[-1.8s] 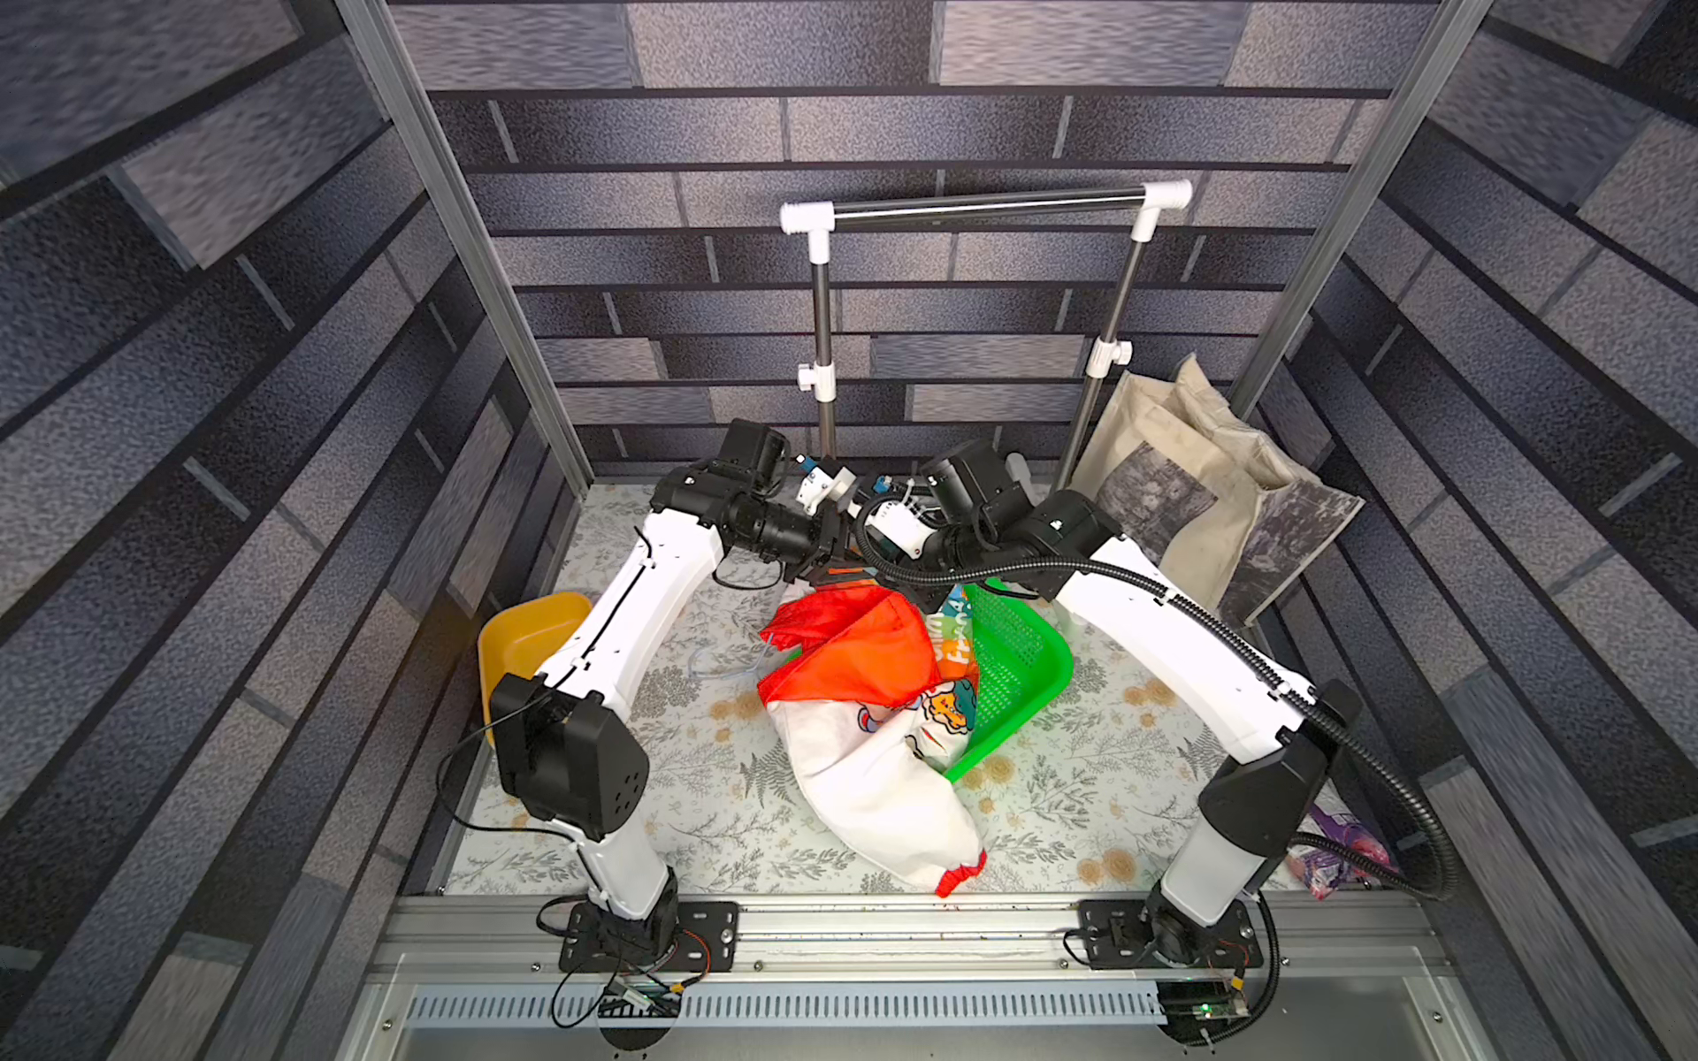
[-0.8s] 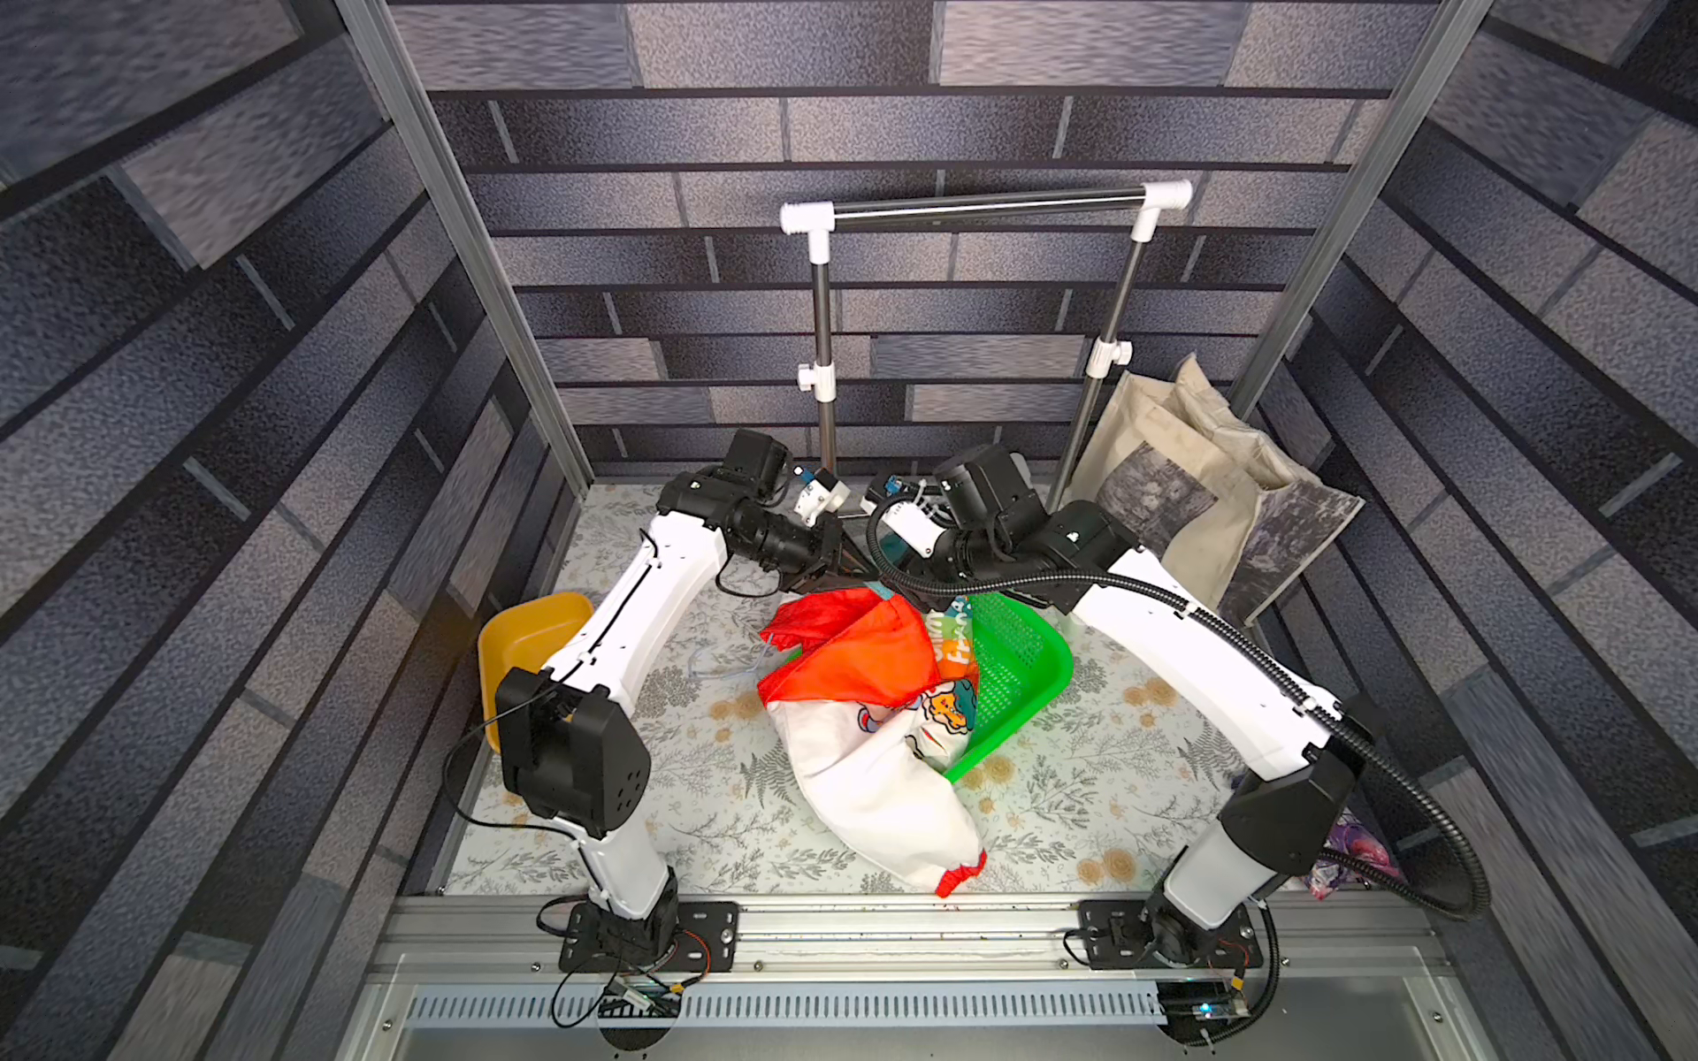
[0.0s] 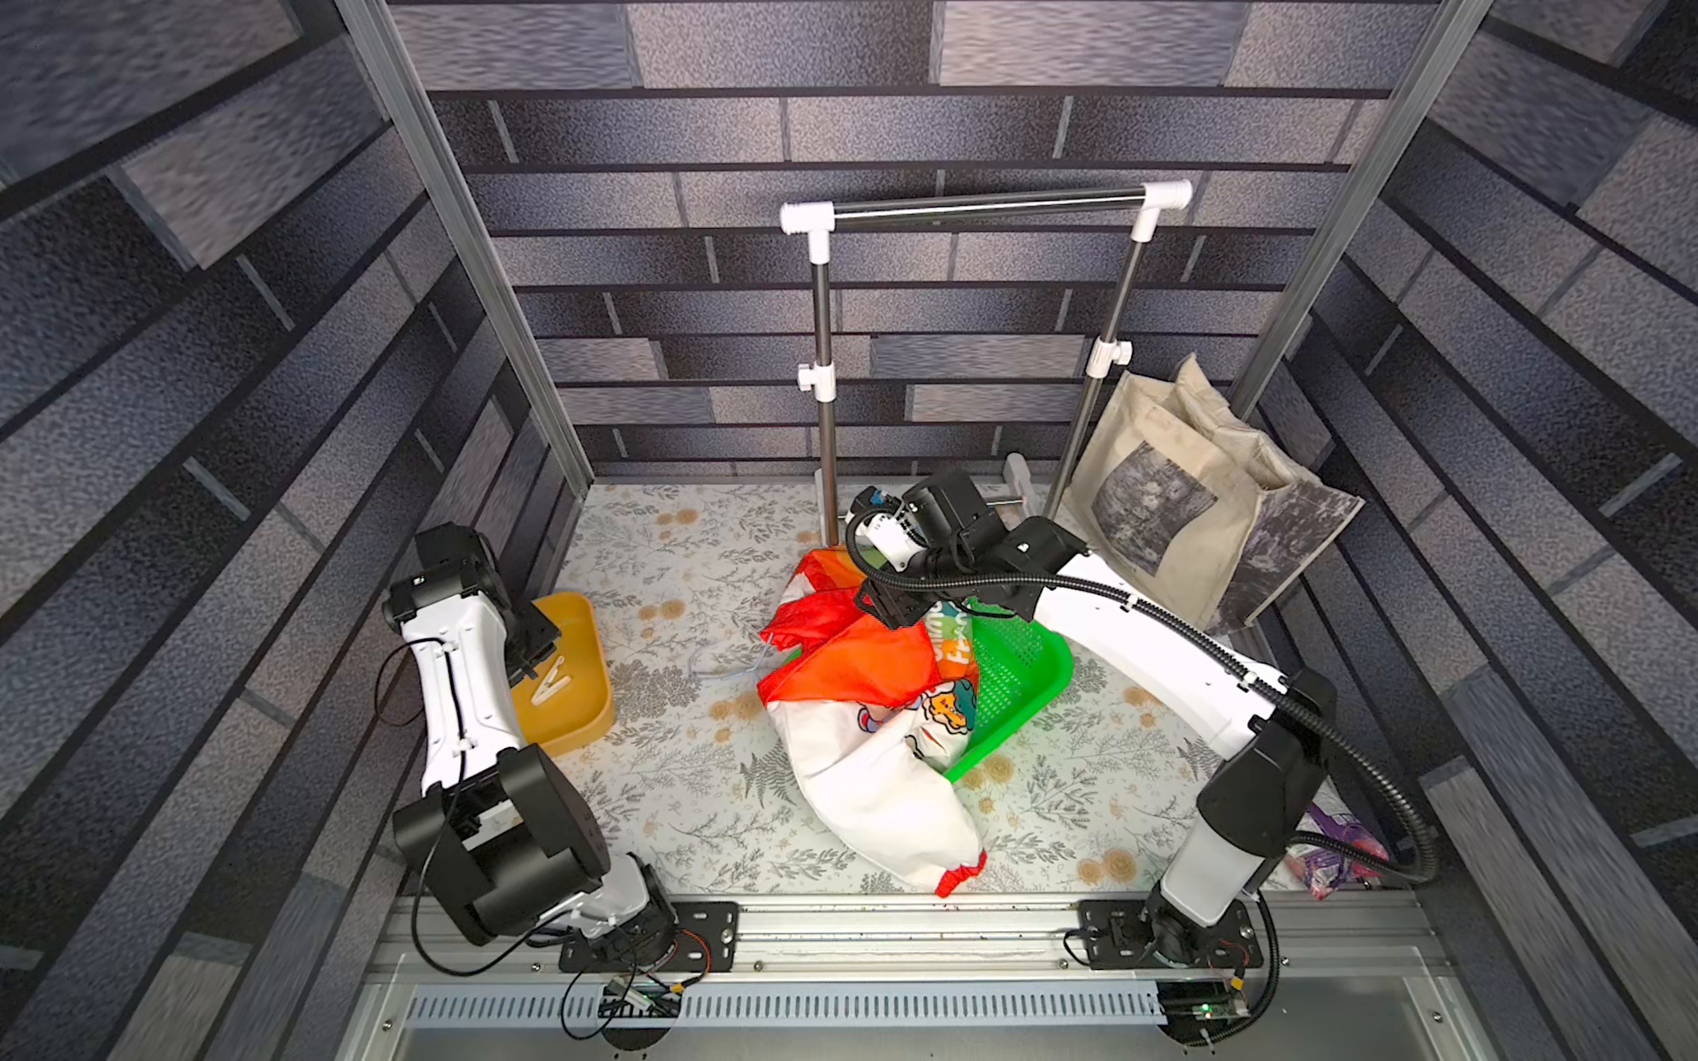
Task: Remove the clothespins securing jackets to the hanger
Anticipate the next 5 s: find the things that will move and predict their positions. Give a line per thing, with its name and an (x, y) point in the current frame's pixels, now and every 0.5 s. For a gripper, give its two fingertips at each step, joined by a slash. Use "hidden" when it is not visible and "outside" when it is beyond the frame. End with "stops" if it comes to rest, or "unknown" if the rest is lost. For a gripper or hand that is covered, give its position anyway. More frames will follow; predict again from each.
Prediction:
red, white and rainbow jacket: (875, 706) (875, 706) (875, 706) (878, 706) (880, 706) (902, 706) (914, 706) (929, 703) stops
green plastic basket: (939, 666) (939, 666) (939, 666) (942, 666) (944, 666) (964, 668) (975, 668) (987, 671) stops
robot's left gripper: (519, 675)/(537, 659) (553, 634)/(614, 585) (602, 646)/(660, 598) (600, 657)/(657, 607) (588, 654)/(645, 603) (588, 654)/(645, 603) (594, 660)/(650, 608) stops
robot's right gripper: (856, 602)/(885, 575) (808, 577)/(835, 560) (763, 662)/(788, 652) (738, 656)/(765, 650) (741, 655)/(767, 653) (758, 671)/(785, 668) (792, 674)/(821, 667) (799, 709)/(822, 695) (805, 704)/(826, 684) (812, 731)/(832, 707) (809, 749)/(823, 724)

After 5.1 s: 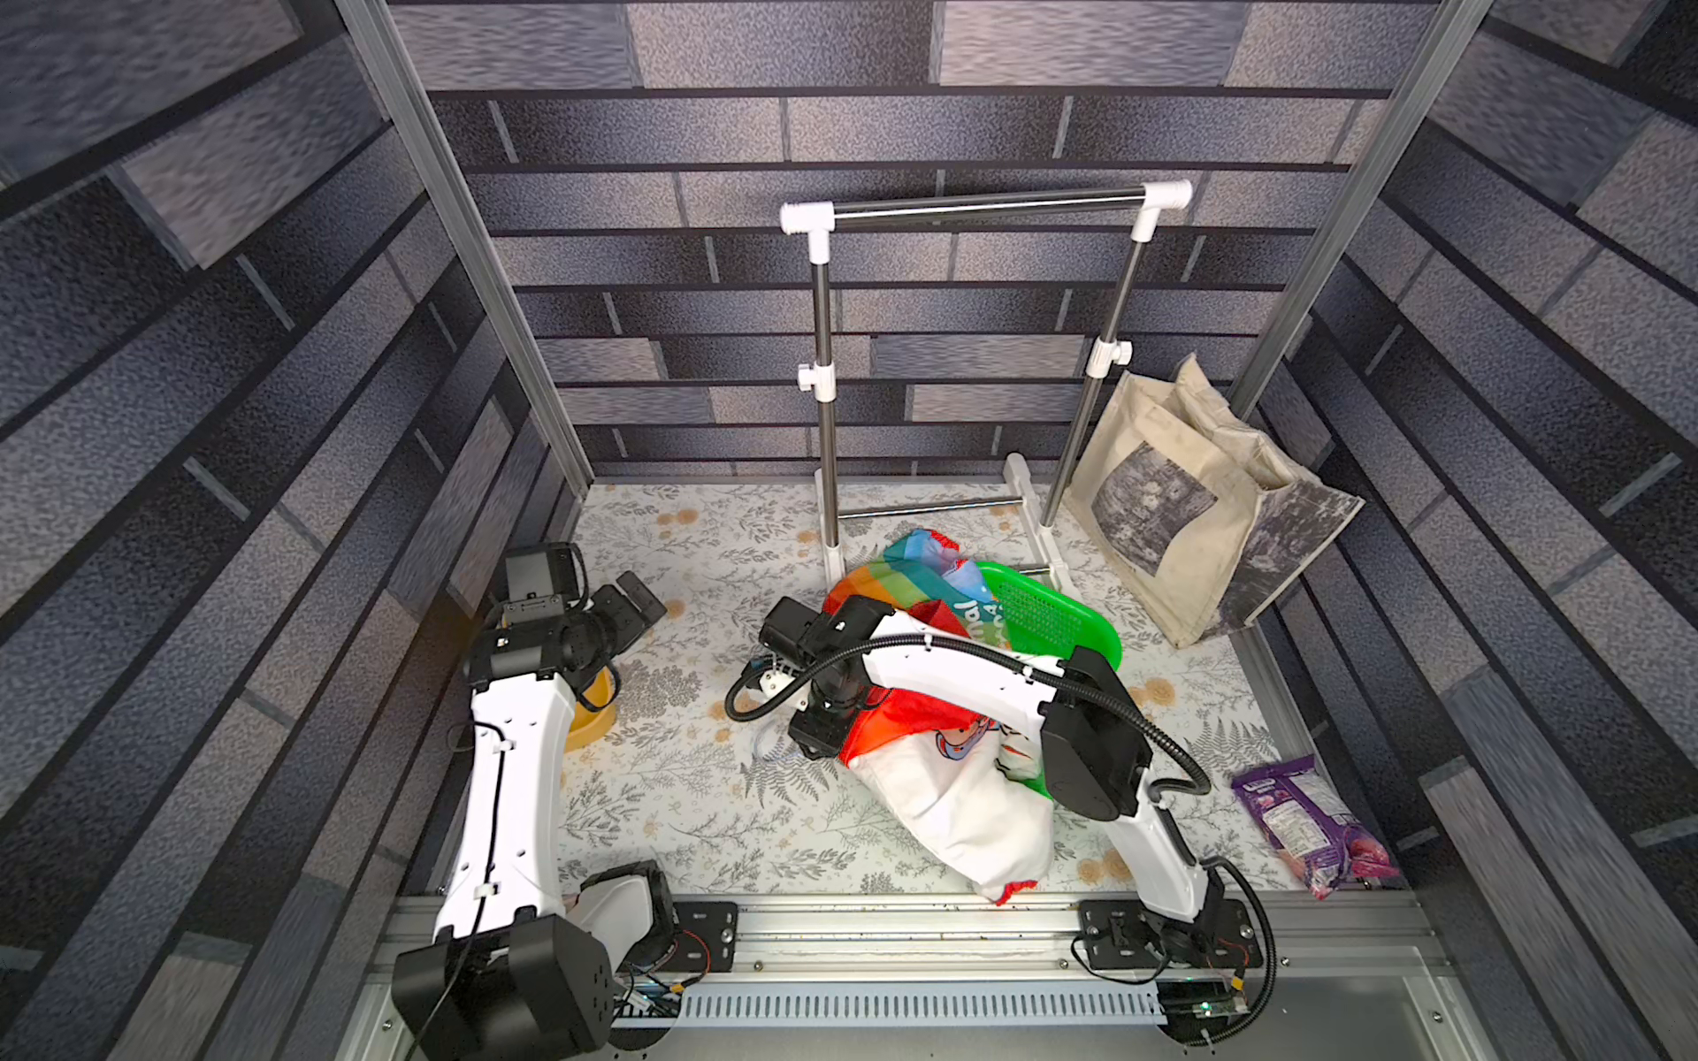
red, white and rainbow jacket: (937, 700) (937, 700) (942, 700) (945, 700) (947, 698) (940, 607) (963, 509) (961, 528) (956, 538) (952, 542) (949, 550)
green plastic basket: (992, 671) (992, 671) (995, 671) (998, 671) (1000, 666) (970, 670) stops
light blue wire hanger: (844, 684) (844, 684) (846, 684) (849, 687) (849, 687) (919, 518) (1016, 393) (1005, 419) (995, 436) (987, 447) (979, 452)
robot's left gripper: (602, 652)/(655, 600) (600, 655)/(654, 603) (602, 663)/(656, 612) (601, 667)/(654, 615) (598, 666)/(650, 613) (612, 632)/(660, 580) (769, 495)/(824, 474) (898, 479)/(953, 452) (932, 498)/(966, 457) (942, 503)/(966, 472) (914, 528)/(940, 478)
robot's right gripper: (810, 757)/(822, 731) (823, 737)/(834, 711) (828, 751)/(838, 722) (832, 762)/(842, 733) (843, 739)/(844, 736) (905, 506)/(907, 505) (1003, 389)/(1005, 389) (990, 405)/(992, 406) (968, 425)/(971, 425) (968, 437)/(970, 438) (972, 424)/(974, 425)

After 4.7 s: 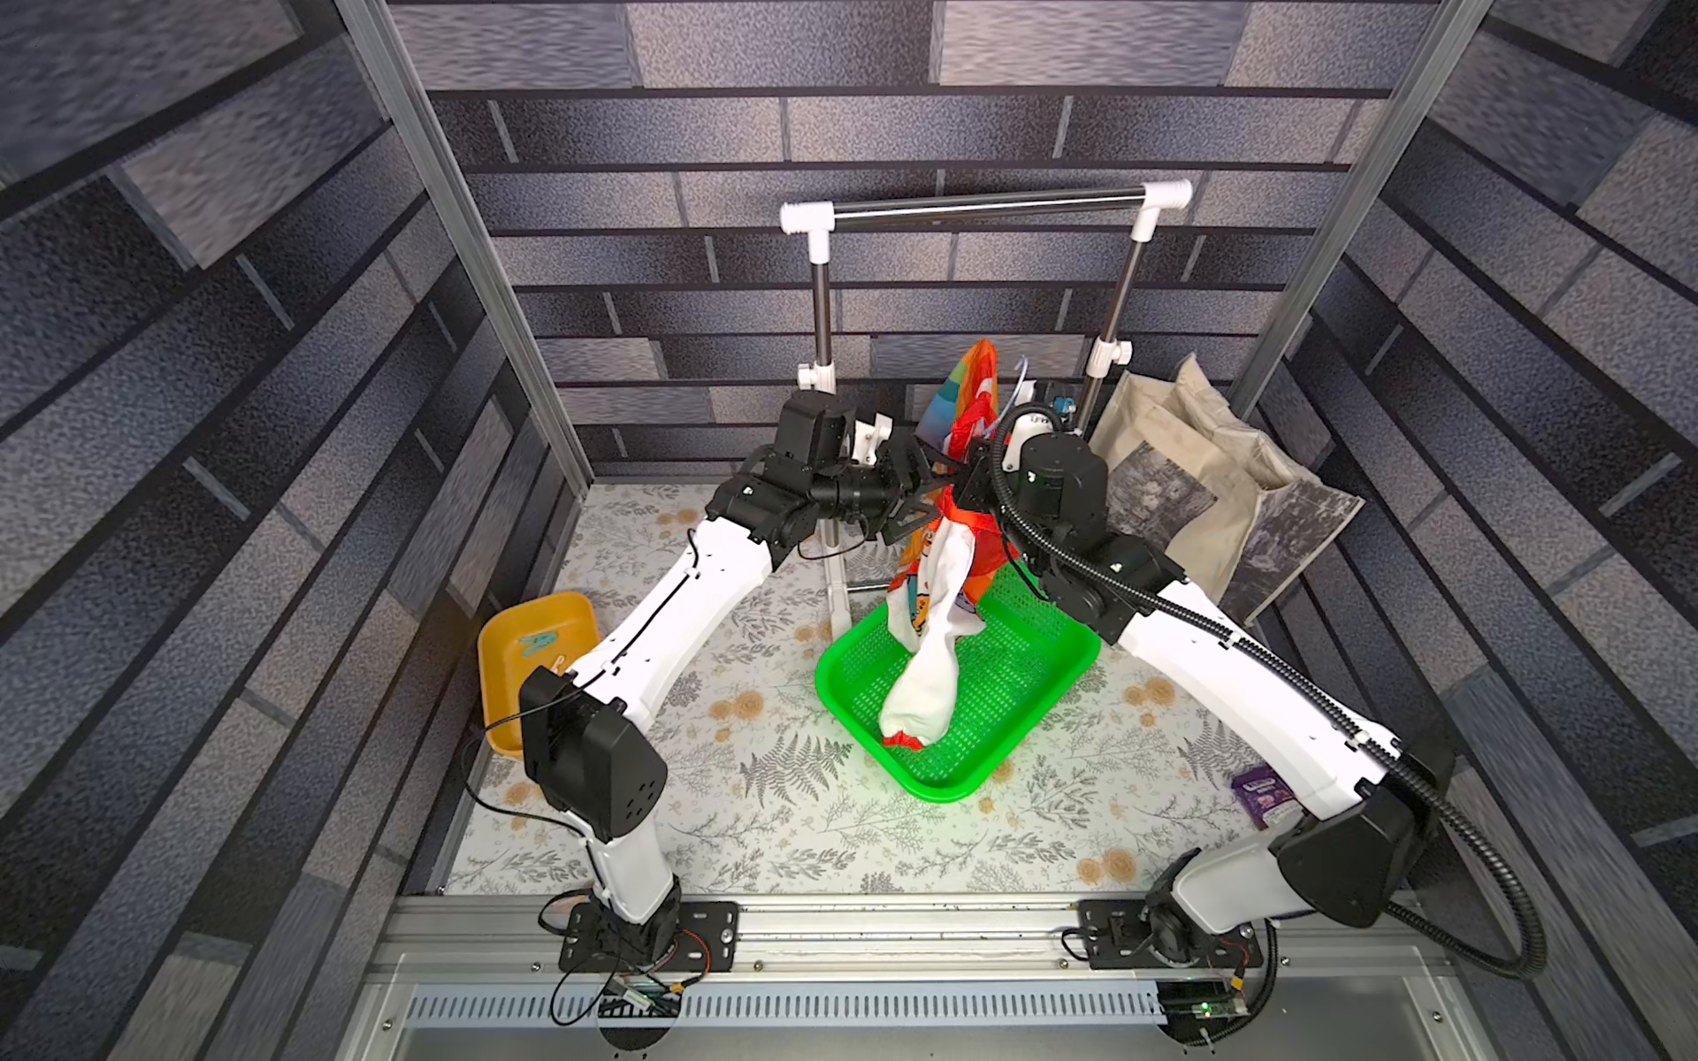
red, white and rainbow jacket: (950, 544) (948, 554) (946, 565) (943, 575) (940, 555) (968, 546) (966, 546) (956, 550) (951, 558) (952, 579) (970, 609)
light blue wire hanger: (984, 451) (975, 453) (965, 455) (956, 456) (962, 464) (1001, 451) (996, 460) (977, 471) (969, 479) (961, 503) (974, 525)
robot's left gripper: (937, 512)/(966, 473) (907, 526)/(932, 475) (934, 511)/(955, 482) (960, 525)/(962, 523) (913, 564)/(921, 562) (850, 632)/(888, 624) (904, 558)/(938, 502) (931, 564)/(952, 513) (948, 552)/(952, 544) (944, 603)/(945, 602) (896, 672)/(898, 671)
robot's right gripper: (972, 440)/(974, 440) (969, 417)/(971, 418) (948, 414)/(950, 414) (953, 431)/(955, 431) (929, 455)/(931, 455) (1006, 414)/(1008, 414) (990, 441)/(992, 441) (974, 442)/(976, 443) (963, 450)/(964, 450) (963, 455)/(965, 456) (985, 452)/(988, 453)

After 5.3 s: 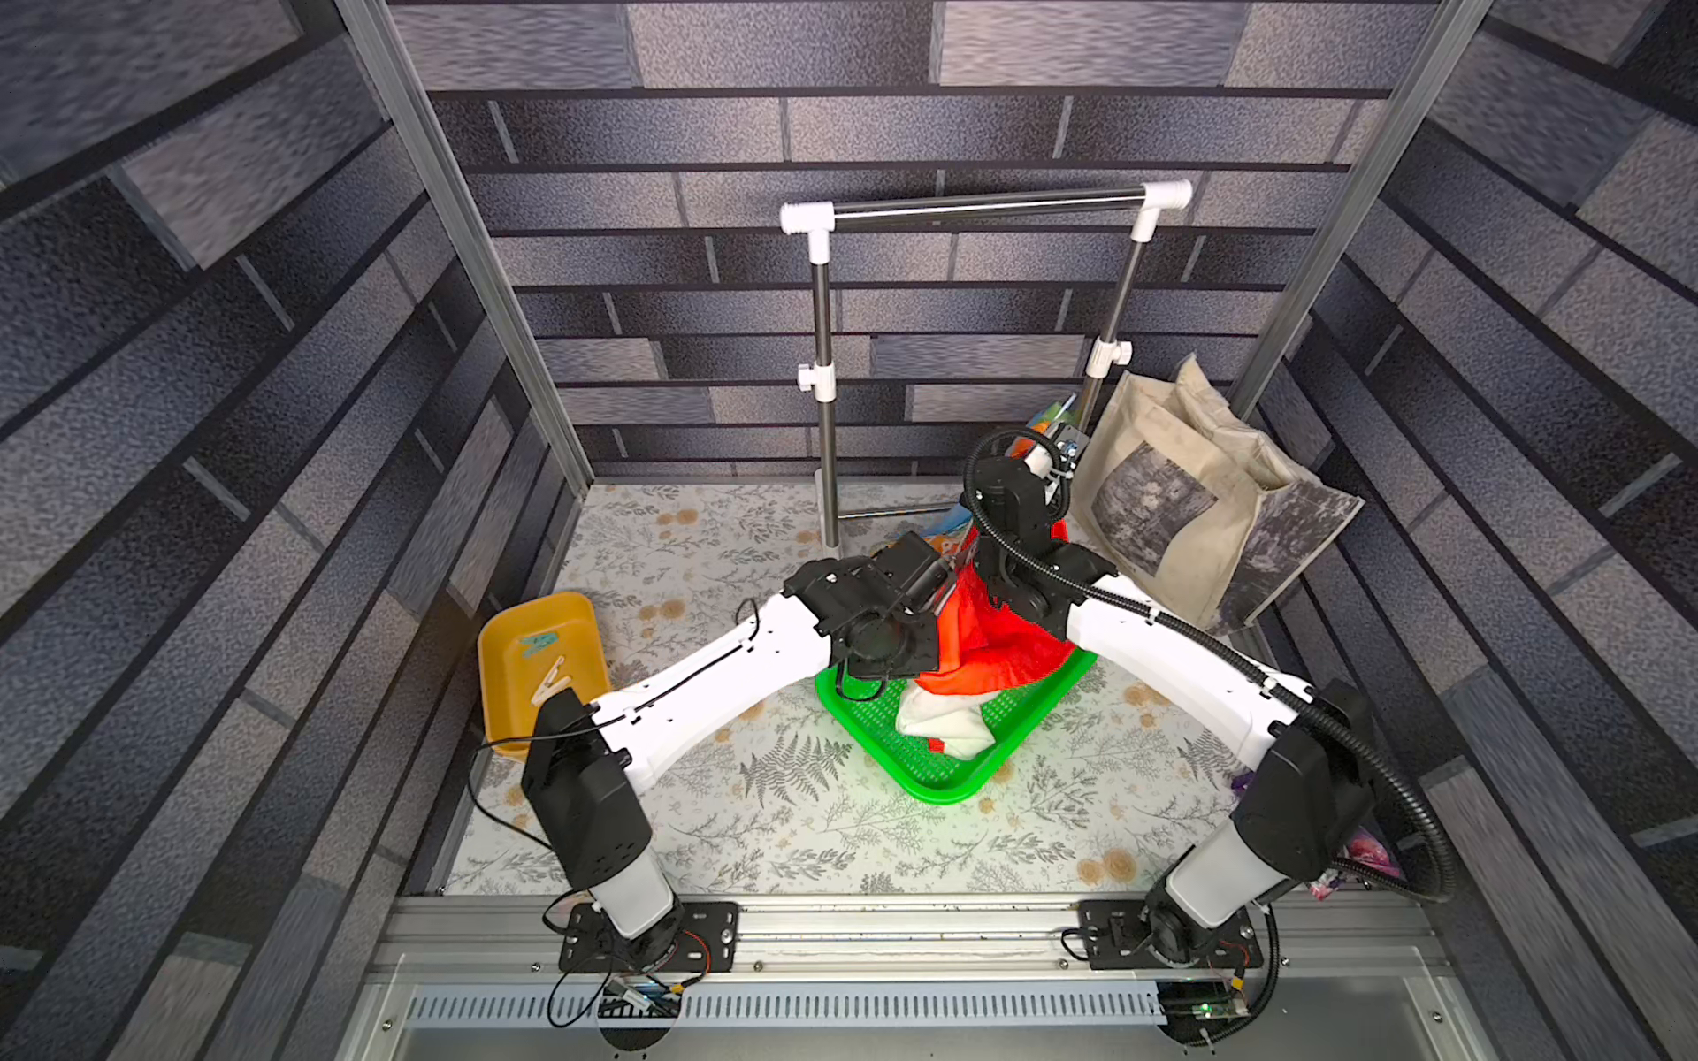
red, white and rainbow jacket: (984, 615) (976, 607) (972, 590) (975, 590) (972, 618) (972, 626) (968, 629) (971, 640) (979, 655) (962, 687) (961, 680)
light blue wire hanger: (1003, 517) (1014, 511) (1019, 524) (1054, 580) (1080, 647) (1139, 637) (1152, 614) (1153, 561) (1144, 544) (1125, 527) (1085, 519)
robot's left gripper: (916, 666)/(917, 666) (906, 649)/(908, 649) (874, 614)/(876, 613) (892, 613)/(893, 613) (911, 643)/(913, 643) (862, 590)/(930, 588) (894, 522)/(955, 508) (935, 547)/(937, 547) (1004, 527)/(1007, 528) (933, 657)/(935, 658) (915, 595)/(984, 611)
robot's right gripper: (1020, 459)/(1021, 460) (1031, 444)/(1033, 445) (1049, 450)/(1050, 451) (1053, 516)/(1055, 517) (1081, 592)/(1083, 592) (1117, 577)/(1119, 577) (1124, 551)/(1126, 551) (1128, 516)/(1130, 516) (1123, 486)/(1126, 486) (1123, 453)/(1126, 454) (1085, 451)/(1087, 451)

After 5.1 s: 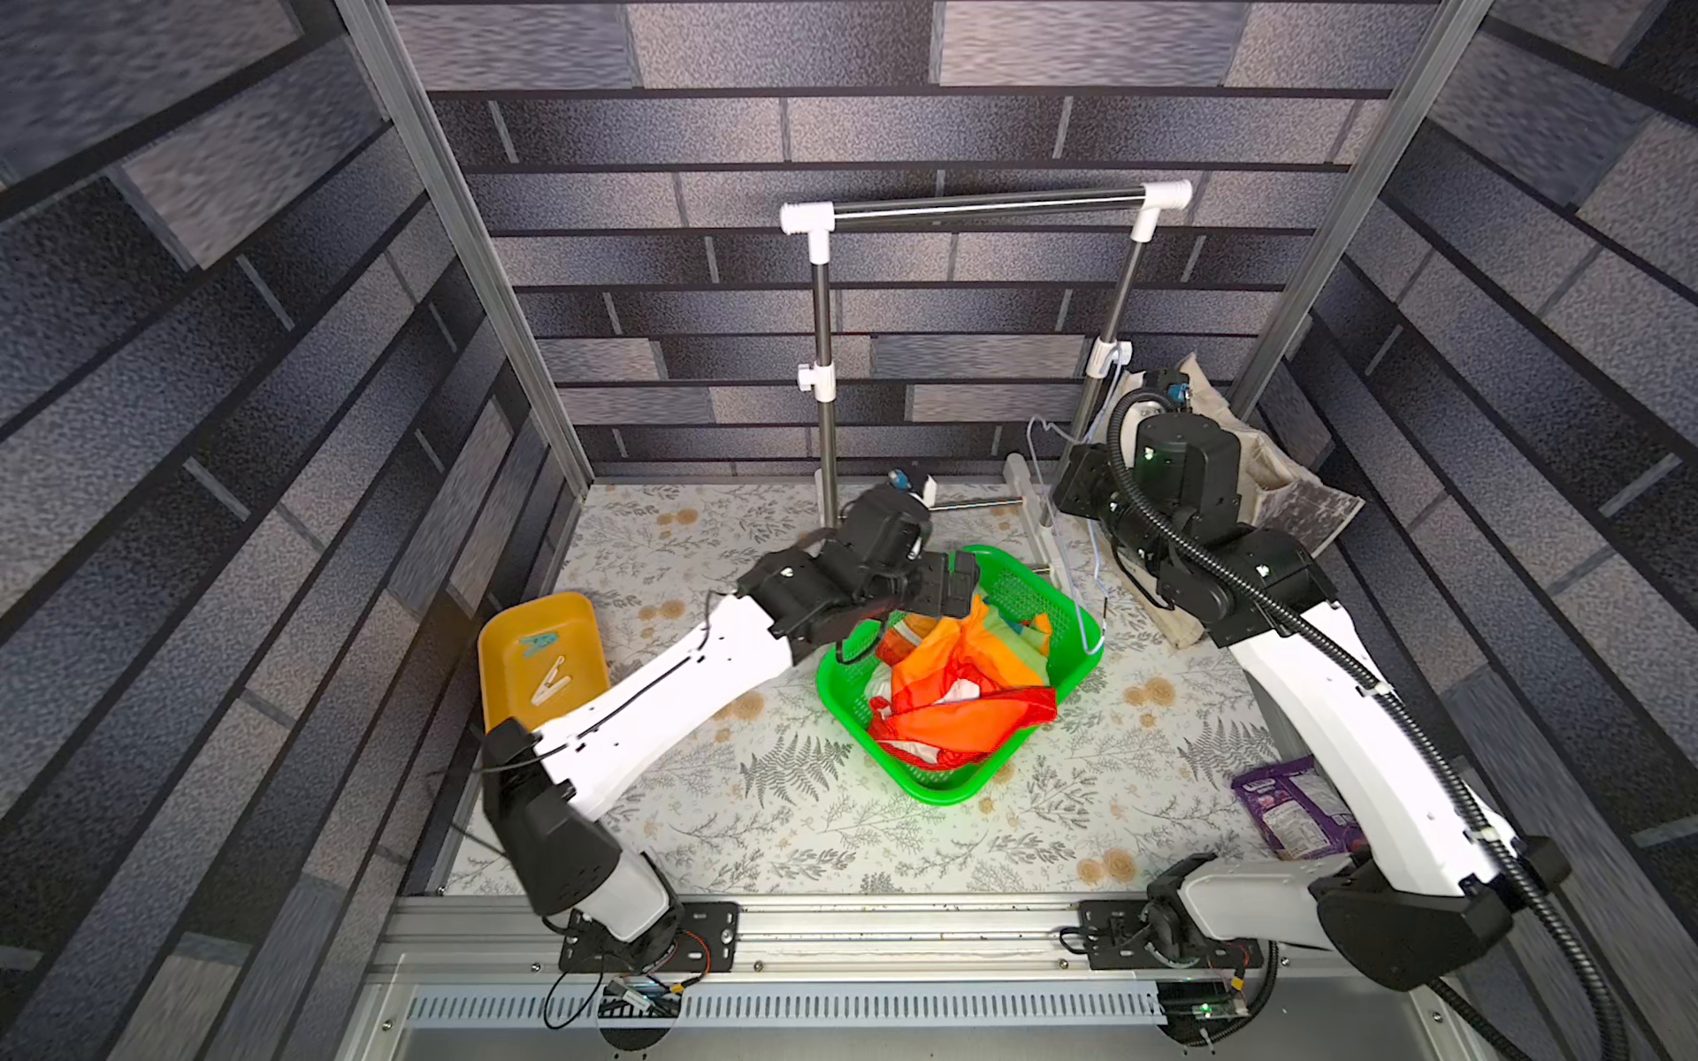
light blue wire hanger: (1077, 517) (1000, 515) (987, 536) (968, 538) (952, 557) (950, 544) (958, 501) (967, 454) (976, 407) (969, 350) (947, 314)
robot's left gripper: (902, 561)/(975, 573) (892, 523)/(932, 480) (914, 520)/(931, 464) (928, 497)/(940, 451) (941, 482)/(943, 472) (945, 474)/(946, 470) (952, 444)/(952, 441) (945, 448)/(945, 445) (941, 442)/(945, 384) (838, 471)/(883, 421) (736, 566)/(787, 518)
robot's right gripper: (1076, 449)/(1078, 450) (992, 469)/(994, 469) (972, 499)/(974, 498) (948, 502)/(951, 501) (948, 505)/(953, 503) (956, 537)/(984, 525) (974, 640)/(998, 633) (981, 629)/(981, 629) (1006, 613)/(1007, 613) (1020, 458)/(1021, 458) (988, 421)/(988, 421)

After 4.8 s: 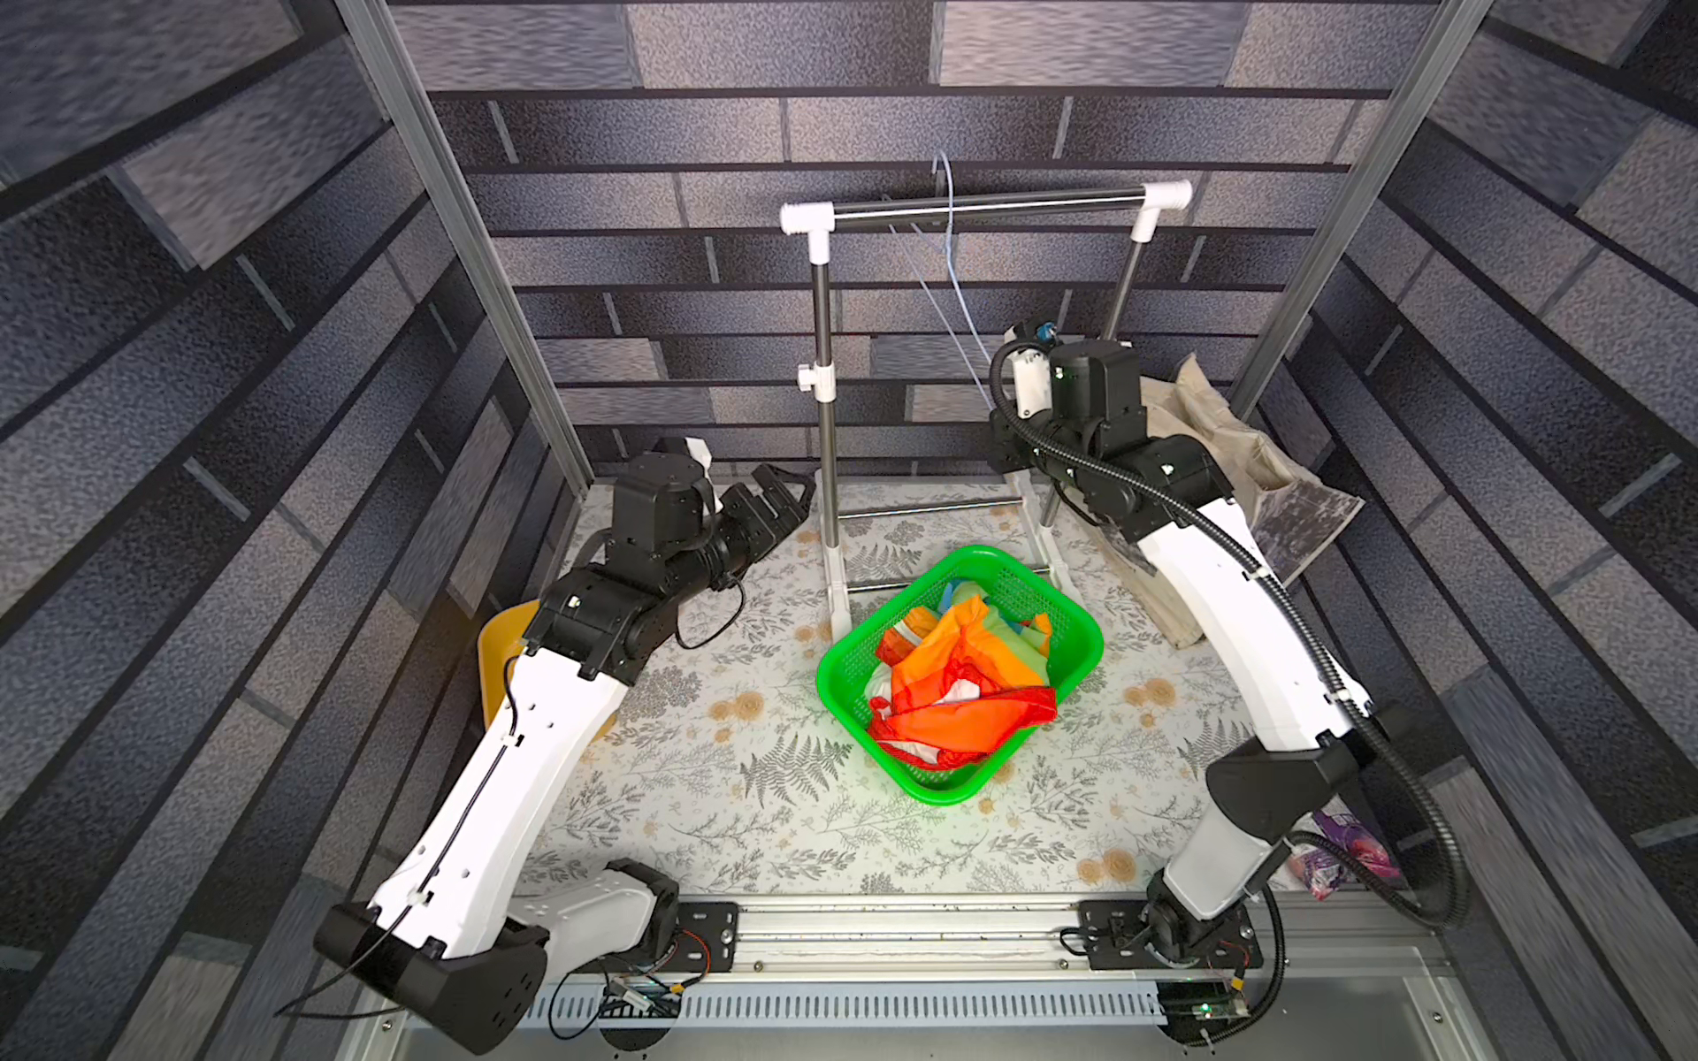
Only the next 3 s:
light blue wire hanger: (950, 305) (942, 326) (947, 336) (949, 340) (939, 337) (964, 332) (942, 334)
robot's left gripper: (763, 532)/(812, 484) (710, 587)/(764, 538) (684, 611)/(744, 569) (627, 634)/(695, 612) stops
robot's right gripper: (997, 412)/(998, 412) (990, 435)/(991, 435) (999, 502)/(1058, 495) (1080, 595)/(1159, 602) (1127, 638)/(1203, 652) (1097, 636)/(1164, 646) (1089, 627)/(1156, 635)

